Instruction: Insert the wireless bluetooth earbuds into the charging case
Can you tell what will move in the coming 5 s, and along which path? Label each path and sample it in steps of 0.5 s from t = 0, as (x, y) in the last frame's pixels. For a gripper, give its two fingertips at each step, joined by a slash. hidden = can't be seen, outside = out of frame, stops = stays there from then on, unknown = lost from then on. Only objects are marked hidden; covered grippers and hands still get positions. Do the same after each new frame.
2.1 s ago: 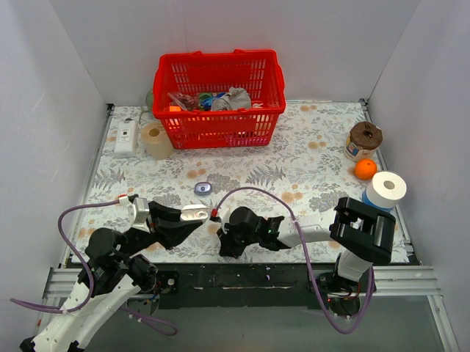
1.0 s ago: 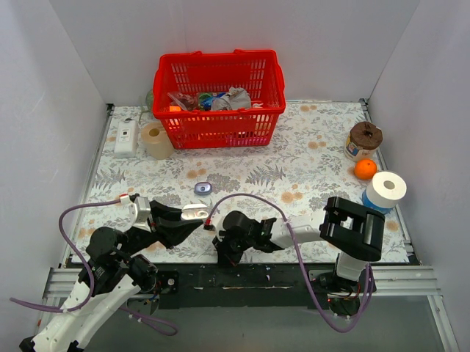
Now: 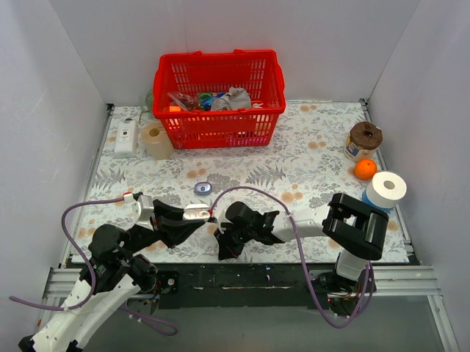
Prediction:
robot's right gripper: (219, 257)/(219, 257) (220, 248)/(220, 248) (226, 234)/(226, 234) (220, 256)/(220, 256) (216, 257)/(216, 257) (215, 255)/(215, 255) (218, 251)/(218, 251) (217, 258)/(217, 258) (213, 257)/(213, 257) (216, 246)/(216, 246) (218, 247)/(220, 243)

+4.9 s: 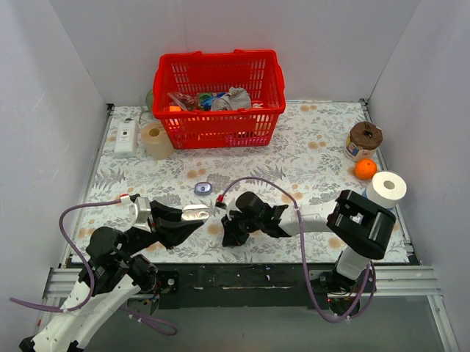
white earbud charging case: (195, 213) (194, 213) (192, 213) (192, 213) (192, 213) (192, 213) (194, 213) (196, 213) (199, 213) (207, 215) (222, 219)
robot's left gripper: (200, 213)/(203, 220) (200, 212)/(202, 219) (198, 212)/(201, 219) (198, 212)/(201, 219) (198, 212)/(201, 219) (198, 212)/(201, 219) (198, 212)/(201, 219) (198, 212)/(201, 219) (199, 212)/(201, 219) (221, 219)/(222, 227) (231, 222)/(230, 229)
robot's right gripper: (222, 244)/(222, 243) (212, 247)/(215, 239) (211, 248)/(214, 240) (208, 248)/(211, 241) (207, 248)/(210, 241) (208, 245)/(211, 238) (213, 238)/(214, 236) (217, 235)/(217, 235) (226, 225)/(226, 225) (250, 198)/(250, 198) (231, 224)/(231, 224)

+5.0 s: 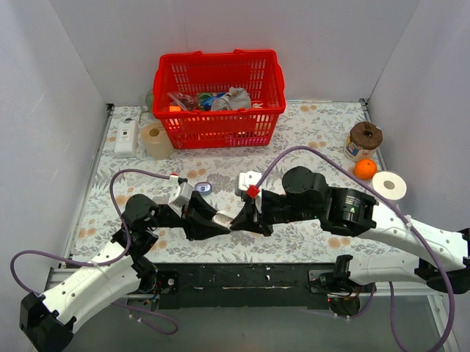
white earbud charging case: (222, 219) (222, 219) (222, 221) (221, 220) (223, 218) (223, 217) (226, 211) (230, 202) (236, 197) (240, 197) (240, 197)
robot's left gripper: (231, 222)/(230, 230) (230, 224)/(229, 231) (230, 224)/(229, 231) (229, 221)/(228, 229) (228, 218)/(228, 226) (228, 219)/(227, 227) (227, 216)/(227, 224) (226, 203)/(228, 208) (241, 199)/(246, 199) (242, 198)/(250, 196) (208, 184)/(231, 180)
robot's right gripper: (230, 225)/(230, 225) (222, 221)/(222, 221) (217, 216)/(217, 216) (216, 217)/(216, 216) (220, 213)/(223, 202) (225, 192)/(225, 192) (221, 206)/(221, 206) (250, 185)/(250, 185) (269, 198)/(269, 198) stops

